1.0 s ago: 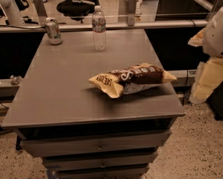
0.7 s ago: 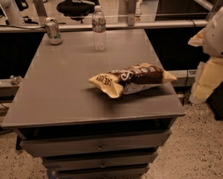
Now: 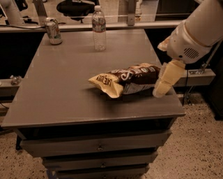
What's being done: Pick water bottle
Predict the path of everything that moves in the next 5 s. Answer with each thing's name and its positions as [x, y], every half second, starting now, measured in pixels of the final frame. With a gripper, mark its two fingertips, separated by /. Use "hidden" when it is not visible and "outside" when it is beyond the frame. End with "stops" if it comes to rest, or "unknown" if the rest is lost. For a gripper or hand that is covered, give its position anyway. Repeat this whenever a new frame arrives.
brown chip bag: [131, 80] [130, 78] [124, 71] [118, 64] [116, 59] stops
robot gripper: [156, 95]/[158, 87] [131, 78]/[133, 72] [113, 62]/[115, 57] [106, 54]/[109, 49] [104, 47]/[107, 42] [108, 37]/[110, 32] [108, 33]/[109, 29] [105, 34]/[107, 30] [102, 33]/[104, 29] [97, 32]/[99, 27] [91, 31]/[95, 26]

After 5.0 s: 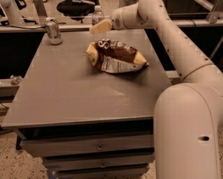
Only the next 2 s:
clear plastic water bottle: [99, 29] [100, 27] [100, 24] [95, 15] [90, 2]
robot gripper: [91, 31]/[95, 26] [93, 28]/[96, 24] [93, 26]/[95, 23] [90, 15]/[92, 13] [86, 1]/[89, 0]

